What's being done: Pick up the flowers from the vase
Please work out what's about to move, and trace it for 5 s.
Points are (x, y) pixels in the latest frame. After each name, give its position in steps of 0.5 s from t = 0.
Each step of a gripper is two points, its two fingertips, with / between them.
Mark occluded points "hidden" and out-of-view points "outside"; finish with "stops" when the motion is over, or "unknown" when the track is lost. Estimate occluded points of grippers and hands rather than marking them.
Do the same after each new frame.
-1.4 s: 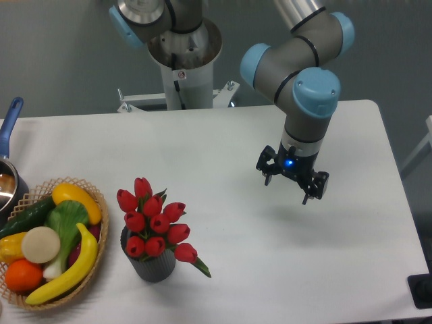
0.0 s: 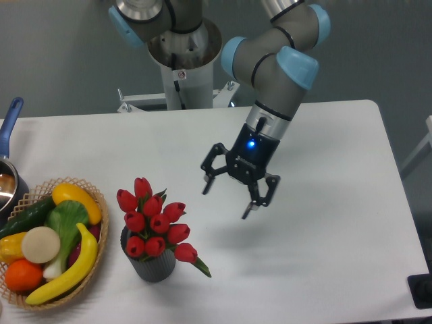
bunch of red tulips: (156, 225) (156, 225) (156, 225) (153, 226) (142, 224) (139, 219) (147, 205) (192, 186) (245, 172) (324, 191) (336, 206)
gripper: (242, 215)/(206, 193) (207, 220)/(173, 191) (179, 241)/(149, 208) (161, 248)/(134, 214) (143, 239)/(133, 226) (137, 228)/(136, 227) (139, 213)/(139, 212) (159, 207)/(158, 206) (222, 182)/(222, 182) (310, 202)/(310, 202) (328, 202)/(328, 202)

